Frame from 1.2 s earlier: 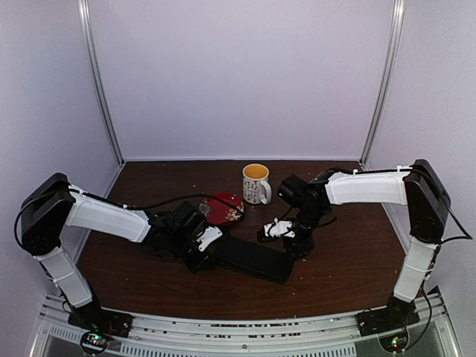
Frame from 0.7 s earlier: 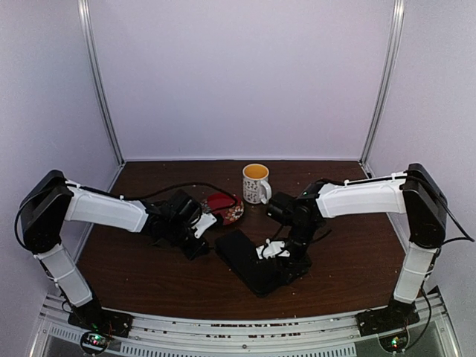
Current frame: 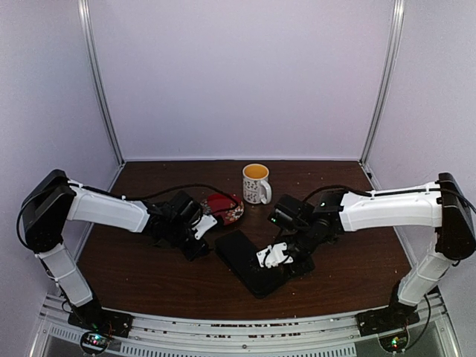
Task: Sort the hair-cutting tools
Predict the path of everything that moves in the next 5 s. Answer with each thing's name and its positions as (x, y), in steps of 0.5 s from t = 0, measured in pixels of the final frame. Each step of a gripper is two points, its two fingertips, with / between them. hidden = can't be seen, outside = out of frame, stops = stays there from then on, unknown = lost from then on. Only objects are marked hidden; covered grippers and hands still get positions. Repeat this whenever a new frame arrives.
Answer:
black zippered case: (250, 263) (250, 263) (250, 263) (248, 262) (234, 255) (231, 254) (231, 254) (229, 255) (240, 251) (253, 252) (257, 250)
left gripper: (209, 252)/(211, 248) (208, 255)/(210, 251) (219, 269)/(222, 262) (224, 270)/(228, 263) (208, 260)/(212, 254) (205, 257)/(208, 251) (206, 257)/(210, 251) (206, 257)/(210, 251) (204, 257)/(206, 252) (212, 263)/(214, 260) (213, 259)/(214, 256)
right gripper: (279, 280)/(289, 274) (270, 291)/(283, 283) (267, 291)/(280, 283) (259, 292)/(273, 284) (232, 288)/(247, 282) (250, 252)/(258, 248) (251, 230)/(256, 230) (252, 229)/(257, 230) (268, 231)/(272, 232) (282, 232)/(287, 233) (293, 216)/(300, 218)

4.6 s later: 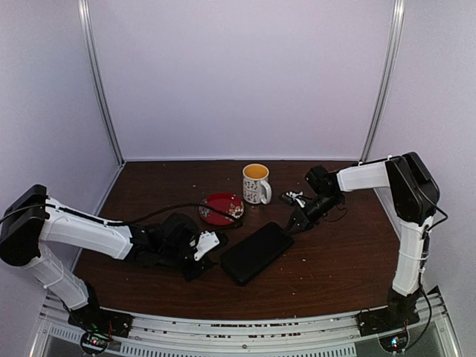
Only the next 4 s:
left gripper: (215, 265)/(216, 263) (212, 257)/(213, 254) (210, 250)/(212, 247) (209, 248)/(211, 245) (211, 257)/(212, 254) (214, 265)/(216, 261) (198, 230)/(202, 224) (169, 184)/(178, 162) (161, 183)/(168, 159)
right gripper: (286, 232)/(290, 233) (296, 210)/(303, 213) (286, 216)/(300, 220) (277, 242)/(288, 240) (273, 256)/(280, 251) (273, 252)/(281, 248) (286, 224)/(303, 229) (324, 158)/(337, 177) (335, 156)/(344, 178)

